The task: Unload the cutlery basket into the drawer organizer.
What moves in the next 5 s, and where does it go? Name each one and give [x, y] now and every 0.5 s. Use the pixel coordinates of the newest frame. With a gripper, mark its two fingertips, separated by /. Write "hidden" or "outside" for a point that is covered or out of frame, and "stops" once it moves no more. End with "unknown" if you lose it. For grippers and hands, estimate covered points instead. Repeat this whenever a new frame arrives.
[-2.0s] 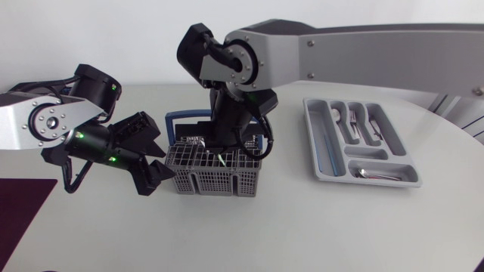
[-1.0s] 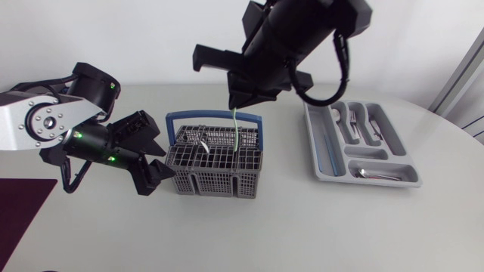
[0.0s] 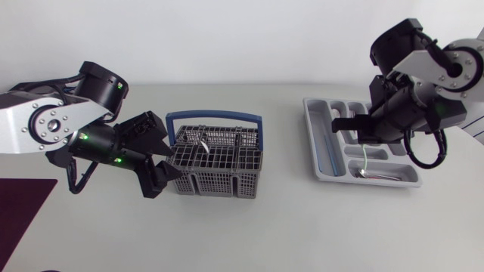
light green plastic spoon: [365, 153] [387, 161] [385, 168] [382, 175] [382, 175] hidden hidden hidden hidden hidden hidden
robot's left gripper: [173, 159]/[184, 188] [173, 159]/[184, 188] [172, 155]/[183, 185] [171, 153]/[182, 183] [166, 156]/[178, 186] [174, 148]/[182, 184] [192, 153]/[185, 192] [202, 141]/[191, 176] [210, 137]/[199, 161] [205, 147]/[200, 156] [204, 147]/[201, 152]
robot's right gripper: [361, 143]/[361, 143] [381, 152]/[381, 152] [370, 159]/[379, 159] [344, 147]/[375, 145] [282, 157]/[316, 146] [255, 166]/[291, 151] [232, 176]/[266, 156] [223, 185]/[254, 160] [223, 188]/[253, 162] [222, 186]/[252, 160] [225, 192]/[254, 165]

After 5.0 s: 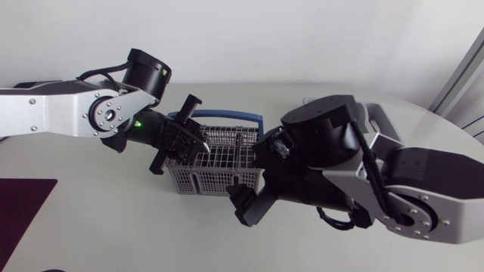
white plastic spoon: [207, 152] [203, 144] [195, 145] [194, 147] [195, 147] [197, 147] [199, 148] [201, 149] [203, 150] stops
robot's left gripper: [204, 147]/[201, 152] [197, 133]/[194, 139] [184, 133]/[182, 140] [182, 138]/[180, 145] [182, 140]/[179, 147] [190, 135]/[187, 142] [195, 131]/[192, 138] [200, 132]/[197, 140] [201, 138]/[199, 145] [199, 139]/[197, 146] [199, 144]/[197, 152]
robot's right gripper: [225, 192]/[254, 165] [219, 195]/[249, 165] [219, 196]/[249, 165] [213, 192]/[243, 159] [204, 203]/[232, 168] [203, 201]/[231, 167] [203, 200]/[231, 166] [206, 205]/[234, 171] [211, 210]/[237, 176] [210, 206]/[237, 172] [227, 178]/[232, 173]

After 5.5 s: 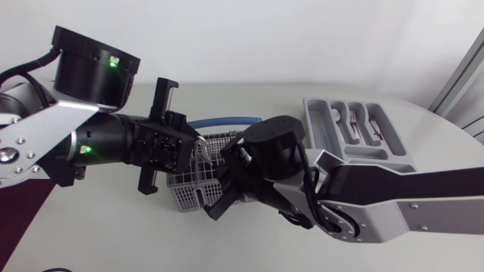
white plastic spoon: [206, 153] [206, 153] [203, 148] [204, 133] [204, 117] [223, 125] [241, 133] [247, 136] [249, 138] stops
robot's left gripper: [199, 141]/[197, 149] [200, 141]/[198, 149] [201, 138]/[199, 146] [196, 118]/[194, 127] [192, 101]/[194, 111] [207, 114]/[212, 119] [219, 121]/[225, 125] [229, 127]/[234, 131] [230, 129]/[235, 133] [230, 130]/[235, 134] [212, 93]/[241, 108]
robot's right gripper: [216, 170]/[216, 170] [214, 174]/[214, 174] [212, 173]/[212, 173] [217, 175]/[217, 175] [224, 178]/[239, 162] [240, 170]/[257, 147] [242, 167]/[259, 142] [245, 157]/[259, 137] [242, 144]/[249, 134] [247, 138]/[249, 136] [250, 144]/[250, 144]

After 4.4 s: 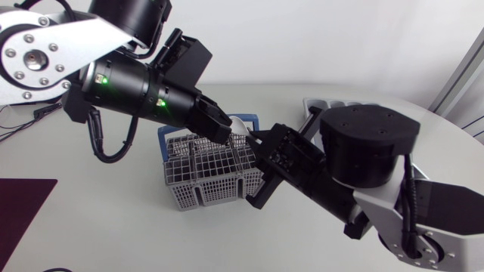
white plastic spoon: [249, 138] [248, 141] [281, 149] [323, 159] [356, 163] [372, 164] [374, 168] [376, 171] [377, 173] stops
robot's left gripper: [230, 130]/[235, 134] [218, 97]/[245, 113] [199, 80]/[231, 101] [190, 120]/[213, 158] [189, 136]/[208, 180] [187, 145]/[205, 190] [187, 145]/[205, 192] [178, 151]/[196, 198] [148, 165]/[169, 202] [163, 163]/[183, 196] [158, 167]/[178, 196]
robot's right gripper: [247, 137]/[249, 136] [247, 141]/[248, 141] [271, 149]/[271, 149] [321, 163]/[321, 163] [356, 165]/[356, 165] [374, 165]/[374, 165] [367, 172]/[367, 170] [361, 170]/[367, 147] [311, 164]/[321, 137] [261, 161]/[276, 134] [259, 163]/[275, 137]

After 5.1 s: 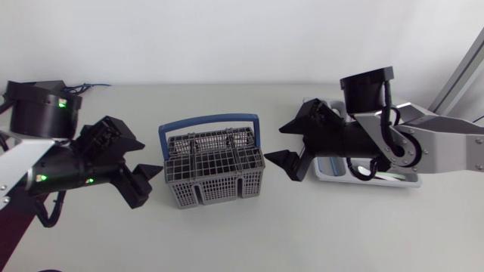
gray cutlery basket with blue handle: [213, 162] [213, 162] [217, 156] [220, 151] [223, 146] stops
robot's left gripper: [148, 154]/[170, 184] [150, 168]/[158, 178] [173, 160]/[177, 165] [182, 151]/[185, 155] [179, 150]/[183, 154] [150, 137]/[163, 150] [131, 137]/[155, 161] [161, 166]/[180, 193] [174, 156]/[193, 181] [170, 152]/[190, 176] [157, 143]/[180, 168]
robot's right gripper: [262, 159]/[279, 132] [276, 160]/[280, 154] [265, 167]/[265, 166] [269, 158]/[269, 158] [268, 155]/[268, 155] [284, 153]/[297, 138] [292, 160]/[316, 134] [283, 172]/[306, 145] [285, 174]/[308, 147] [285, 174]/[309, 147] [292, 172]/[317, 143]

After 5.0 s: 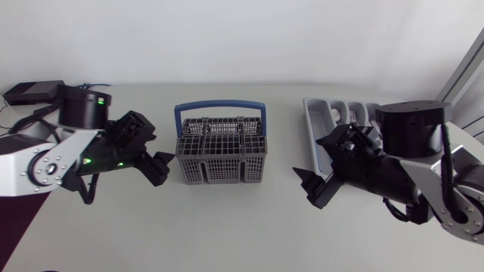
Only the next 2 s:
robot's left gripper: [157, 143]/[180, 168] [120, 142]/[150, 165] [89, 136]/[128, 156] [71, 153]/[114, 164] [67, 170]/[108, 174]
robot's right gripper: [292, 172]/[317, 143] [322, 158]/[355, 134] [360, 151]/[404, 133] [375, 162]/[422, 152] [379, 169]/[423, 168]

